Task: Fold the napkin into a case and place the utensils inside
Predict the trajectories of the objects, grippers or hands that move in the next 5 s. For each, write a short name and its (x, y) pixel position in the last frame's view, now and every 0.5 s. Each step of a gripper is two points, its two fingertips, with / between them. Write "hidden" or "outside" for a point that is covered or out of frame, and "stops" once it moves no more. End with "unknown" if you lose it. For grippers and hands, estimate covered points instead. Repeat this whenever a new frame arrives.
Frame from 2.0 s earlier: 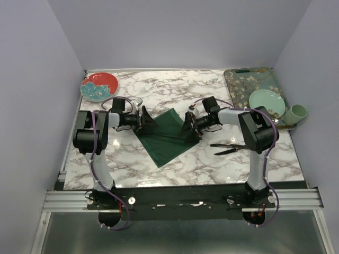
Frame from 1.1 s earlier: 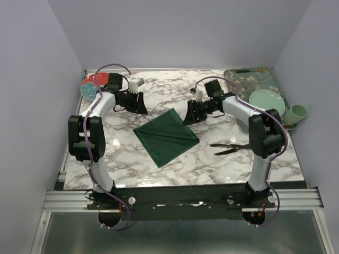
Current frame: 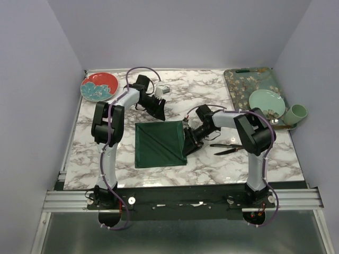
robot's left gripper: (162, 117)/(165, 119) (167, 122)/(169, 123) (169, 125)/(169, 125) (169, 126)/(169, 126) (169, 125)/(169, 125) (169, 125)/(169, 125) (157, 115)/(160, 121) (143, 117)/(146, 126) (143, 115)/(143, 125) (145, 119)/(144, 128) (144, 120)/(143, 126)
robot's right gripper: (183, 153)/(186, 154) (186, 132)/(192, 133) (183, 123)/(190, 124) (180, 124)/(186, 125) (178, 125)/(182, 127) (176, 126)/(178, 127) (176, 126)/(176, 126) (173, 124)/(173, 124) stops

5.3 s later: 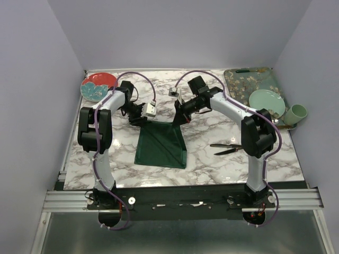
dark green cloth napkin: (161, 145) (161, 145) (162, 142) (162, 128) (164, 98) (163, 118) (162, 126) (161, 137) (160, 138) (160, 138) (160, 135)
robot's left gripper: (145, 120)/(144, 127) (148, 121)/(147, 127) (146, 122)/(146, 122) (143, 115)/(143, 115) (139, 79)/(139, 79) (140, 130)/(140, 130) (139, 143)/(139, 143) (136, 145)/(139, 155) (143, 127)/(146, 134) (148, 150)/(147, 155) (149, 155)/(149, 159)
robot's right gripper: (172, 126)/(172, 126) (172, 127)/(172, 127) (174, 125)/(174, 125) (179, 116)/(179, 116) (178, 78)/(178, 78) (176, 131)/(176, 131) (175, 140)/(175, 140) (181, 152)/(178, 139) (190, 125)/(193, 123) (188, 133)/(191, 133) (183, 137)/(186, 138)

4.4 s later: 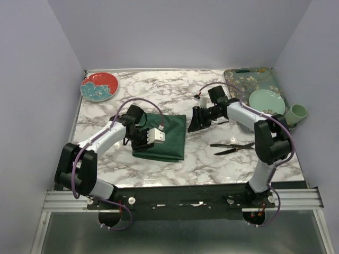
dark green cloth napkin: (160, 138) (160, 136) (158, 131) (158, 128) stops
robot's left gripper: (146, 146)/(146, 152) (149, 156)/(149, 160) (152, 151)/(152, 153) (156, 139)/(157, 145) (155, 140)/(157, 146) (154, 142)/(156, 148) (153, 142)/(155, 148) (153, 142)/(155, 147) (152, 145)/(152, 146) (150, 142)/(152, 149) (145, 117)/(150, 123)
robot's right gripper: (188, 131)/(191, 131) (184, 136)/(188, 137) (178, 128)/(178, 128) (180, 125)/(186, 125) (174, 137)/(181, 143) (171, 141)/(178, 148) (170, 136)/(178, 144) (171, 137)/(180, 145) (171, 137)/(180, 145) (171, 137)/(180, 144) (175, 122)/(183, 124)

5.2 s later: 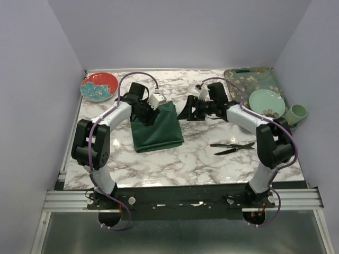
dark green cloth napkin: (156, 128) (156, 128) (155, 137) (153, 143) stops
robot's left gripper: (149, 118)/(154, 124) (162, 133)/(163, 140) (156, 153)/(154, 159) (155, 156)/(152, 163) (155, 156)/(152, 164) (155, 156)/(152, 164) (155, 156)/(152, 164) (155, 156)/(152, 164) (155, 157)/(152, 164) (157, 152)/(156, 160) (127, 121)/(134, 124)
robot's right gripper: (178, 118)/(187, 120) (190, 114)/(197, 116) (190, 116)/(196, 119) (178, 124)/(185, 130) (174, 119)/(178, 125) (172, 117)/(176, 122) (170, 119)/(177, 124) (173, 116)/(181, 120) (172, 121)/(178, 125) (177, 126)/(177, 126) (175, 123)/(182, 124)

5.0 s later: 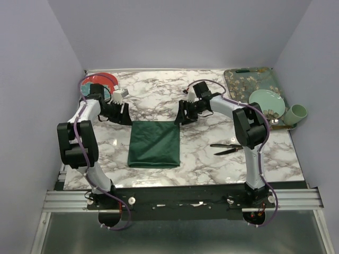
dark green cloth napkin: (154, 144) (154, 144) (154, 144) (155, 144) (155, 144) (156, 143) (157, 146) (158, 149) (158, 152) stops
robot's left gripper: (126, 121)/(133, 124) (126, 119)/(132, 120) (132, 119)/(136, 120) (134, 120)/(137, 121) (137, 123)/(137, 123) (135, 119)/(139, 121) (122, 120)/(131, 121) (120, 124)/(129, 125) (120, 124)/(127, 126) (133, 118)/(139, 121) (139, 118)/(142, 125)
robot's right gripper: (175, 123)/(182, 124) (177, 122)/(182, 122) (177, 123)/(179, 123) (179, 124)/(179, 124) (179, 125)/(179, 125) (178, 120)/(178, 120) (167, 132)/(167, 132) (168, 143)/(168, 143) (176, 150)/(176, 150) stops

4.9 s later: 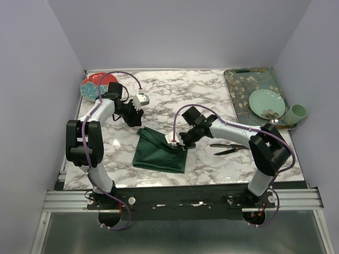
robot's left gripper: (139, 118)/(142, 125) (144, 122)/(143, 128) (147, 125)/(146, 129) (146, 127)/(145, 131) (145, 135)/(145, 135) (144, 141)/(144, 141) (145, 141)/(145, 141) (143, 140)/(143, 142) (146, 126)/(148, 129) (155, 134)/(156, 134) (156, 141)/(158, 140)
robot's right gripper: (178, 151)/(178, 151) (178, 151)/(178, 151) (178, 151)/(178, 151) (179, 151)/(179, 151) (180, 153)/(180, 153) (184, 154)/(184, 154) (185, 153)/(185, 153) (187, 153)/(187, 153) (185, 148)/(185, 148) stops

